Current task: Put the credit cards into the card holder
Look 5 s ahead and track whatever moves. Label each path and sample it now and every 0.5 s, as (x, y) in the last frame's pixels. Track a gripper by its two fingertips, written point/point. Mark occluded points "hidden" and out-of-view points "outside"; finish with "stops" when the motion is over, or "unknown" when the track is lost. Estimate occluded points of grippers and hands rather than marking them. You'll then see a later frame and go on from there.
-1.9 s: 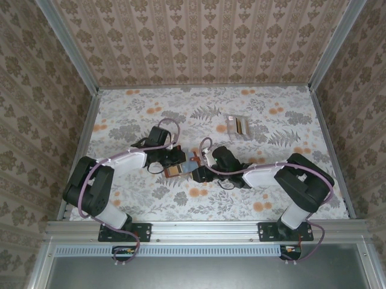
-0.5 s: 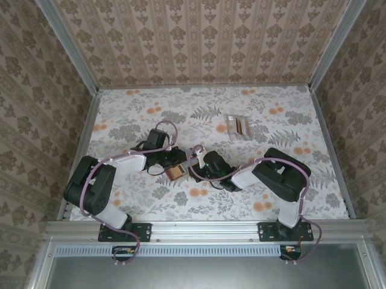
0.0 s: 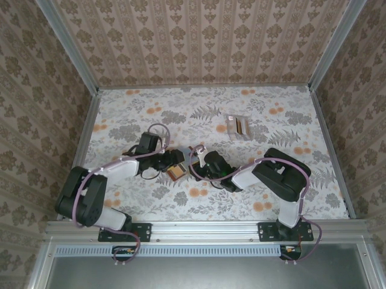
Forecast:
brown leather card holder: (182, 164) (181, 164) (181, 164) (180, 164) (178, 167) (178, 168) (181, 167) (183, 163) (186, 159) stops
robot's left gripper: (176, 164)/(184, 160) (162, 166)/(169, 160) (158, 164)/(164, 159) (155, 162)/(158, 158) (154, 163)/(157, 160) (156, 168)/(160, 164) (163, 177)/(168, 174) (165, 170)/(169, 168) (168, 160)/(172, 159) (161, 153)/(166, 151) (161, 161)/(165, 159)
robot's right gripper: (189, 166)/(191, 165) (183, 162)/(190, 158) (186, 162)/(194, 157) (175, 161)/(177, 160) (173, 174)/(176, 173) (173, 174)/(177, 172) (210, 122)/(220, 119) (231, 126)/(243, 124) (234, 124)/(244, 122) (239, 122)/(248, 120) (243, 123)/(254, 121)

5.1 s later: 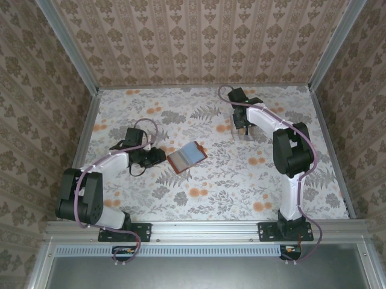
robot's right gripper: (243, 124)/(254, 122) (244, 124)/(254, 123) (248, 121)/(255, 120) (251, 121)/(252, 121) (252, 123)/(253, 123) (246, 123)/(255, 124) (247, 126)/(254, 127) (252, 122)/(257, 122) (249, 123)/(255, 123) (247, 123)/(255, 123) (249, 117)/(251, 117)

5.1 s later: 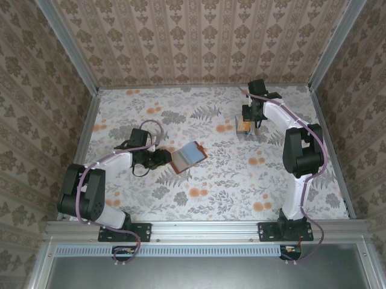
orange credit card: (244, 123) (244, 122) (244, 122) (244, 121) (238, 126) (208, 141) (192, 151) (189, 154) (188, 152) (188, 152) (185, 155)
robot's left gripper: (165, 163)/(171, 160) (165, 163)/(171, 160) (165, 163)/(171, 160) (165, 163)/(171, 160) (166, 162)/(172, 159) (167, 168)/(174, 166) (167, 171)/(171, 169) (169, 169)/(171, 168) stops
robot's right gripper: (249, 117)/(251, 117) (247, 116)/(256, 116) (246, 116)/(252, 116) (248, 113)/(249, 113) (242, 113)/(242, 113) (208, 133)/(208, 133) (193, 141)/(193, 141) (189, 146)/(189, 146) (187, 144)/(187, 144) (186, 144)/(187, 144) (184, 147)/(184, 147)

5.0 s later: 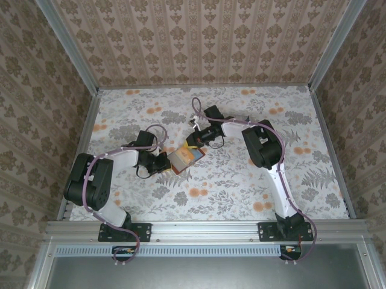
orange credit card: (185, 155) (182, 158) (180, 159) (180, 161) (181, 161) (182, 161) (182, 162) (180, 163) stops
robot's left gripper: (170, 168)/(170, 168) (170, 168)/(170, 168) (169, 168)/(169, 168) (169, 168)/(169, 168) (168, 168)/(169, 168) (168, 168)/(169, 168) (167, 168)/(169, 167) (168, 167)/(169, 167) (167, 167)/(168, 166) (162, 167)/(168, 163) (162, 168)/(169, 165)
robot's right gripper: (184, 147)/(184, 147) (182, 150)/(182, 150) (179, 152)/(181, 152) (183, 154)/(186, 153) (182, 160)/(185, 159) (180, 160)/(185, 158) (185, 157)/(191, 155) (182, 162)/(187, 160) (179, 165)/(185, 163) (199, 157)/(205, 154) (199, 160)/(203, 154)

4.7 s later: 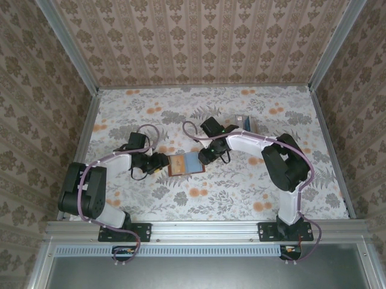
brown leather card holder: (186, 164) (186, 164) (192, 170) (194, 170) (191, 170) (190, 171) (189, 172) (188, 174) (188, 176) (187, 178) (188, 181)
orange credit card: (178, 164) (178, 164) (185, 172) (185, 172) (183, 173) (182, 174) (181, 174) (180, 175) hidden hidden hidden
robot's left gripper: (161, 168)/(168, 164) (163, 168)/(170, 164) (165, 167)/(171, 163) (170, 169)/(176, 166) (170, 170)/(177, 167) (170, 170)/(176, 167) (170, 170)/(176, 167) (174, 167)/(179, 165) (176, 167)/(178, 166) (182, 165)/(187, 164) (187, 169)/(194, 168)
robot's right gripper: (203, 160)/(209, 156) (197, 162)/(200, 155) (204, 166)/(206, 160) (211, 169)/(212, 160) (208, 167)/(208, 159) (206, 164)/(205, 155) (207, 166)/(206, 160) (199, 173)/(199, 172) (193, 181)/(193, 180) (191, 180)/(191, 179) (194, 185)/(195, 180)

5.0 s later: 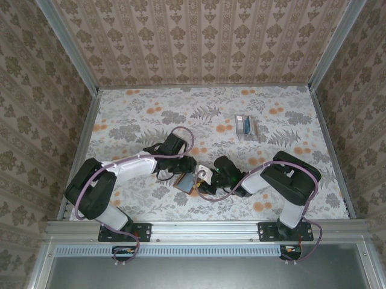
brown leather card holder: (188, 181) (192, 184) (193, 186) (194, 188) (189, 190) (183, 188) (180, 186) (180, 186) (184, 186) stops
robot's left gripper: (187, 169)/(194, 168) (192, 170)/(200, 169) (193, 172)/(201, 169) (198, 175)/(206, 171) (189, 175)/(193, 174) (182, 185)/(184, 185) (177, 175)/(178, 174) (167, 184)/(169, 183) (171, 184)/(176, 182) stops
robot's right gripper: (194, 185)/(195, 180) (200, 186)/(202, 178) (208, 180)/(214, 172) (215, 182)/(222, 183) (203, 191)/(207, 191) (191, 180)/(194, 180) (194, 180)/(201, 180) (185, 182)/(193, 181) (189, 182)/(194, 181) (193, 180)/(193, 180) (191, 179)/(199, 178)

